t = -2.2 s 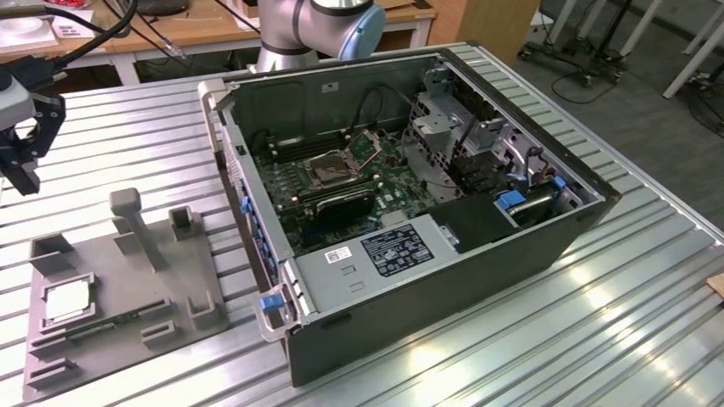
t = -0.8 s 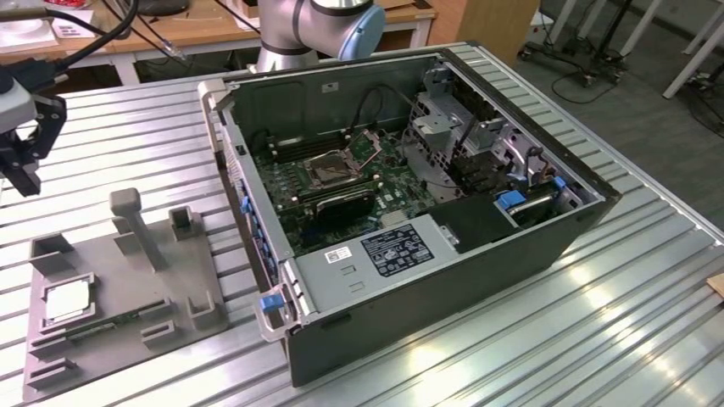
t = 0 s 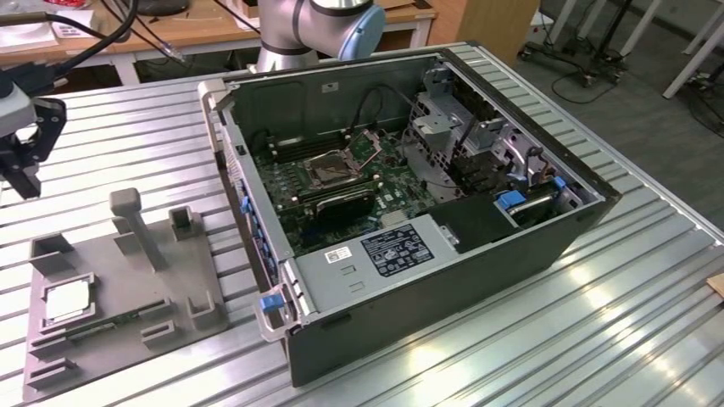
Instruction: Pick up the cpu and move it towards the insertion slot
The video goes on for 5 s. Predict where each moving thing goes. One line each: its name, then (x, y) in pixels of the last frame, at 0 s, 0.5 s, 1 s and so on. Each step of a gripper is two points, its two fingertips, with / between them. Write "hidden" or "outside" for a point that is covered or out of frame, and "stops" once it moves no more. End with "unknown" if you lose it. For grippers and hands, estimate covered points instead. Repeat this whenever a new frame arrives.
black two-finger robot gripper: (27, 198)/(36, 196) (27, 200)/(36, 198) (27, 202)/(36, 200) (27, 204)/(36, 202) (27, 206)/(36, 204) (27, 208)/(36, 205) (28, 209)/(37, 207) (28, 210)/(37, 208) (29, 213)/(38, 211) (31, 217)/(40, 215) (32, 220)/(41, 218)

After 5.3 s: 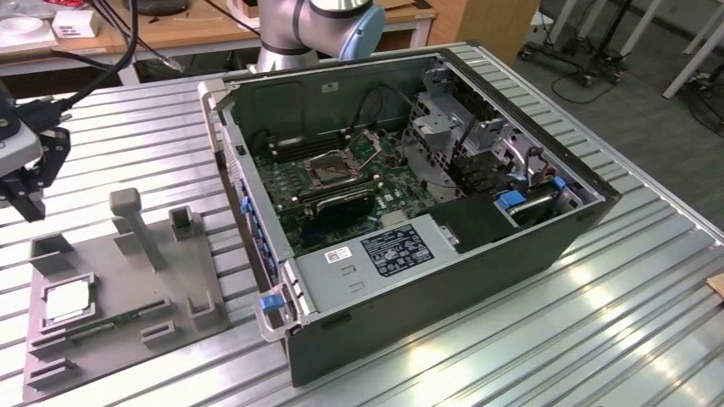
black two-finger robot gripper: (33, 222)/(42, 219) (34, 225)/(43, 222) (35, 228)/(44, 226) (33, 231)/(42, 229) (31, 234)/(40, 232) (29, 237)/(38, 235) (29, 238)/(38, 236) (28, 239)/(37, 237) (28, 241)/(37, 238) stops

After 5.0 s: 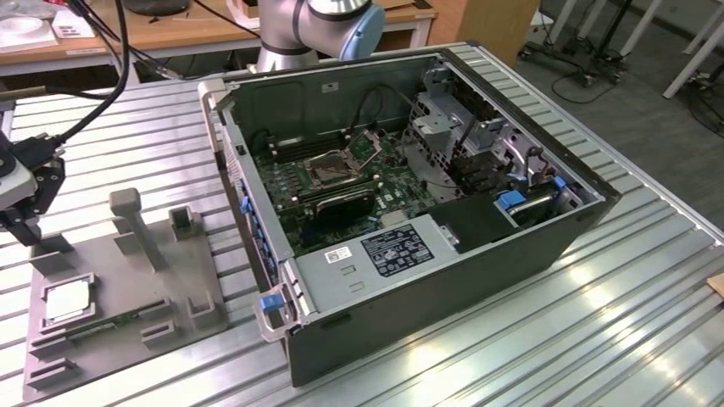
black two-finger robot gripper: (28, 245)/(37, 243) (27, 248)/(37, 246) (27, 251)/(36, 249) (26, 254)/(35, 251) (26, 256)/(35, 254) (27, 259)/(36, 256) (28, 261)/(37, 259) (31, 267)/(40, 265) (33, 272)/(42, 269) (35, 276)/(44, 274) (39, 281)/(48, 278)

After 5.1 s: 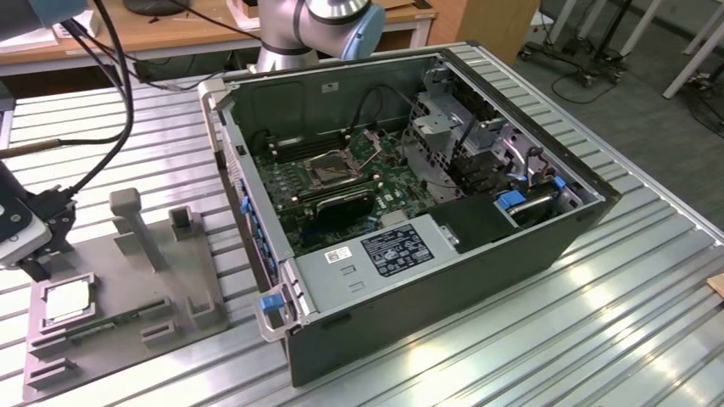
black two-finger robot gripper: (40, 282)/(49, 279) (43, 285)/(51, 283) (45, 288)/(53, 286) (46, 290)/(54, 288) (46, 292)/(55, 290) (47, 294)/(56, 292) (48, 296)/(57, 293) (49, 297)/(58, 295) (50, 298)/(59, 296) (52, 300)/(61, 297) (54, 302)/(63, 298)

